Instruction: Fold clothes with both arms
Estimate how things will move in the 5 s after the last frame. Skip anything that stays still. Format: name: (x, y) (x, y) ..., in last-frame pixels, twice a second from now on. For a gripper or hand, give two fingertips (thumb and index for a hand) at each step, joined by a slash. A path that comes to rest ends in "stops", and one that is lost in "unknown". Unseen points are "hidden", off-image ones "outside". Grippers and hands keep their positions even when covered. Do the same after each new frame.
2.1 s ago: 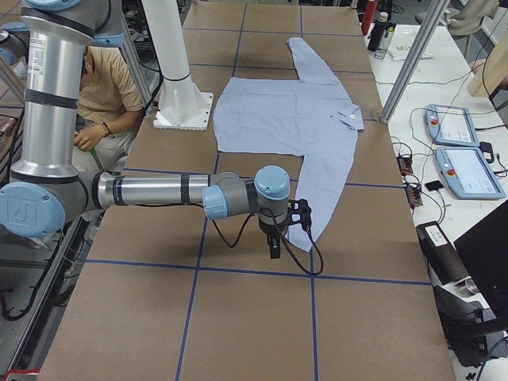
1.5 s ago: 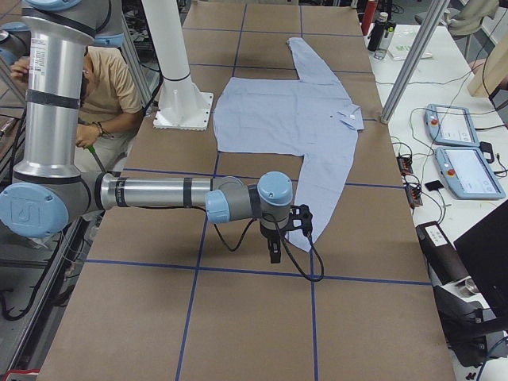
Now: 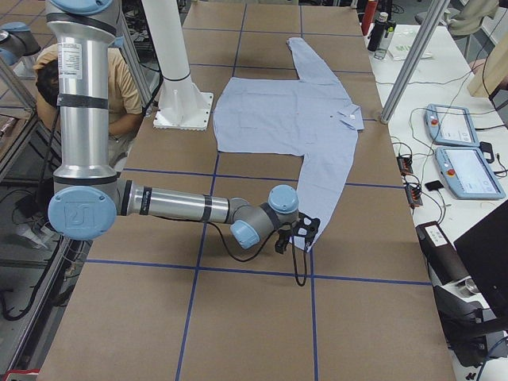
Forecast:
light blue shirt: (295, 125) (295, 125) (295, 125) (295, 125) (295, 125) (295, 125) (295, 125) (294, 123) (292, 120) (291, 117) (290, 115)
robot's right gripper: (293, 228)/(284, 248) (297, 227)/(287, 246) (298, 224)/(288, 243) (299, 226)/(287, 243) (297, 230)/(287, 245) (293, 236)/(292, 237) (298, 227)/(297, 227) (317, 185)/(316, 185) (326, 137)/(326, 137) (319, 105)/(319, 105) (318, 89)/(318, 89)

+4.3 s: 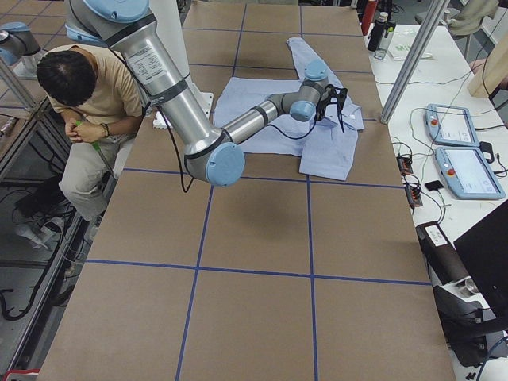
hand on the left: (77, 127)/(79, 136) (78, 128)/(80, 136) (79, 129)/(81, 137) (81, 129)/(84, 137) (85, 128)/(88, 136) (90, 128)/(93, 134) (93, 127)/(97, 133) (91, 127)/(96, 133) (89, 127)/(95, 132) (88, 126)/(93, 131) (86, 124)/(92, 130)
hand on the right: (78, 122)/(73, 130) (79, 121)/(74, 129) (81, 121)/(76, 128) (82, 120)/(78, 128) (85, 121)/(80, 129) (87, 121)/(82, 130) (89, 121)/(84, 131) (88, 120)/(83, 128) (87, 118)/(82, 126) (86, 116)/(81, 124) (85, 114)/(80, 122)
robot's left gripper: outside/(292, 0) outside/(291, 1) outside/(292, 1) outside/(292, 1) outside/(292, 1) outside/(292, 1) (300, 1)/(295, 7) (305, 14)/(301, 19) (306, 20)/(305, 26) (303, 27)/(304, 30) (295, 37)/(297, 40)
robot's right gripper: (323, 118)/(323, 118) (317, 95)/(317, 96) (317, 85)/(317, 86) (314, 81)/(314, 82) (314, 79)/(314, 79) (314, 79)/(313, 80) (312, 69)/(310, 80) (304, 75)/(300, 89) (303, 83)/(298, 99) stops

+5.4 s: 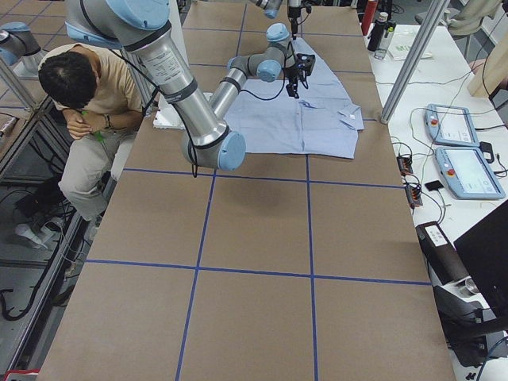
robot's left gripper: (293, 38)/(294, 41) (292, 38)/(293, 41) (291, 40)/(291, 41) (292, 41)/(292, 41) (293, 40)/(293, 40) (301, 39)/(301, 39) (312, 49)/(312, 49) (311, 77)/(311, 77) (302, 98)/(302, 98) (295, 108)/(295, 108) (291, 114)/(291, 114)
robot's right gripper: (303, 82)/(298, 98) (303, 82)/(297, 98) (303, 82)/(297, 98) (303, 83)/(297, 99) (303, 85)/(297, 100) (303, 86)/(297, 102) (308, 96)/(301, 112) (312, 120)/(306, 136) (314, 140)/(309, 158) (315, 142)/(309, 161) (317, 143)/(311, 161)

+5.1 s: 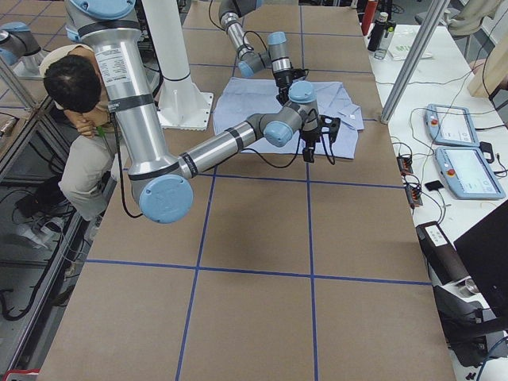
hand on the left: (90, 121)/(95, 127) (91, 121)/(97, 127) (92, 121)/(98, 126) (93, 120)/(98, 126) (92, 123)/(96, 129) (92, 131)/(95, 137) (99, 142)/(100, 150) (106, 153)/(106, 162) (107, 155)/(106, 164) (107, 155)/(106, 164) (103, 148)/(101, 159)
hand on the right: (86, 111)/(81, 117) (87, 110)/(82, 117) (88, 109)/(83, 117) (89, 109)/(84, 116) (89, 109)/(84, 116) (88, 110)/(85, 117) (87, 111)/(83, 119) (86, 112)/(82, 121) (88, 112)/(84, 121) (90, 112)/(86, 121) (89, 116)/(86, 127)
robot's left gripper: (290, 115)/(290, 115) (287, 119)/(287, 119) (284, 122)/(284, 122) (281, 122)/(287, 121) (275, 112)/(285, 109) (269, 94)/(276, 92) (270, 79)/(274, 77) (273, 74)/(276, 73) stops
robot's right gripper: (318, 143)/(312, 162) (318, 144)/(312, 163) (318, 145)/(312, 164) (318, 145)/(312, 164) (310, 138)/(302, 157) (280, 128)/(269, 143) (245, 132)/(233, 145) (230, 140)/(217, 151) (227, 142)/(215, 153) stops

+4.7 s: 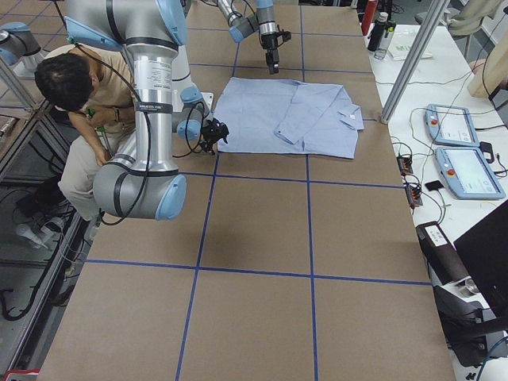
green-handled stick: (107, 144) (106, 154) (104, 164) (94, 177) (78, 192) (74, 206) (78, 218) (81, 216) (84, 213) stops
hand on the left: (107, 155)/(106, 164) (100, 145)/(99, 157) (93, 136)/(91, 149) (79, 138)/(75, 152) (58, 152)/(51, 165) (56, 166)/(50, 177) (68, 180)/(64, 190) (75, 180)/(71, 189) (82, 179)/(78, 187) stops
hand on the right: (90, 112)/(87, 121) (89, 119)/(85, 130) (87, 125)/(84, 139) (89, 127)/(87, 140) (95, 124)/(93, 135) (96, 122)/(94, 132) (93, 121)/(91, 131) (80, 109)/(76, 116) (67, 97)/(62, 102) (68, 101)/(65, 108) (70, 105)/(67, 113)
robot's left gripper: (273, 75)/(276, 74) (273, 76)/(277, 75) (273, 76)/(276, 75) (273, 76)/(276, 75) (273, 72)/(277, 72) (261, 71)/(266, 74) (246, 73)/(251, 77) (239, 76)/(243, 80) (236, 76)/(241, 80) stops
robot's right gripper: (226, 144)/(215, 154) (226, 144)/(215, 153) (224, 146)/(217, 152) (221, 148)/(221, 148) stops

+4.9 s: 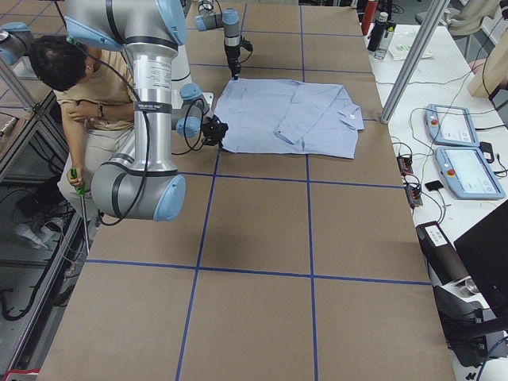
light blue shirt: (286, 118) (285, 117) (284, 115) (285, 114) (288, 114) (292, 114) (298, 115) (305, 116) (309, 117) (312, 117) (316, 117)
hand on the right: (70, 105)/(67, 113) (69, 103)/(67, 111) (69, 100)/(67, 109) (70, 101)/(68, 110) (73, 105)/(71, 115) (76, 108)/(73, 118) (70, 100)/(66, 107) (65, 94)/(61, 99) (67, 105)/(63, 112) (75, 119)/(71, 127) (85, 135)/(80, 144)
robot's left gripper: (234, 78)/(237, 81) (235, 78)/(235, 78) (232, 73)/(232, 73) (229, 65)/(229, 65) (245, 61)/(245, 61) (259, 52)/(259, 52) (268, 49)/(268, 49) (283, 55)/(283, 55) (302, 58)/(302, 58) (317, 60)/(317, 60) (327, 63)/(327, 63)
robot's right gripper: (222, 147)/(222, 147) (222, 146)/(222, 146) (219, 142)/(219, 142) (222, 135)/(221, 135) (234, 130)/(234, 130) (246, 125)/(246, 125) (257, 125)/(257, 125) (277, 123)/(277, 123) (295, 122)/(295, 123) (318, 122)/(317, 123) (334, 131)/(333, 132)

